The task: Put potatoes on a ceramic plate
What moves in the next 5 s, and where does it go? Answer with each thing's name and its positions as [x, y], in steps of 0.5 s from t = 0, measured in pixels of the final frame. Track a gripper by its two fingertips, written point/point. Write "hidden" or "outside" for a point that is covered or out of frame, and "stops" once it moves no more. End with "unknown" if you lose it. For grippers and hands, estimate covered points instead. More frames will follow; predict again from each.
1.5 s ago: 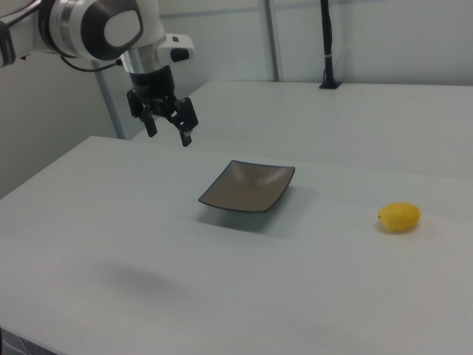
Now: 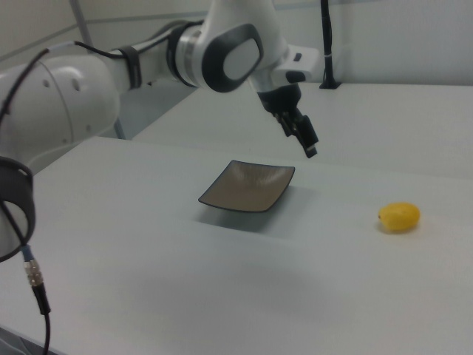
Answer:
yellow potato: [399, 217] [399, 217] [399, 217] [399, 217] [399, 217] [399, 217] [399, 217] [392, 197] [384, 177] [377, 157] [316, 152]
gripper: [312, 155]/[293, 136] [354, 163]/[333, 142] [393, 182]/[371, 158] [405, 203]/[383, 179] [410, 219]/[388, 195] [411, 223]/[388, 200] [410, 226]/[387, 204] [408, 222]/[390, 207] [409, 209]/[390, 195] [386, 163]/[367, 150] [312, 132]/[294, 119]

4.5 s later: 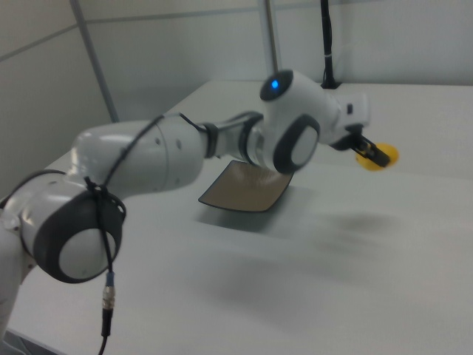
yellow potato: [377, 157] [315, 152] [254, 147] [222, 149] [236, 164] [243, 175] [245, 182] [247, 190] stops
gripper: [386, 163]/[367, 150] [311, 132]/[294, 119] [250, 133]/[231, 123] [226, 157]/[204, 152] [248, 167]/[227, 163] [255, 178]/[234, 175] [258, 189]/[238, 186] [262, 182]/[233, 179] [238, 160]/[207, 156] [197, 155]/[167, 146] [150, 152]/[127, 140]

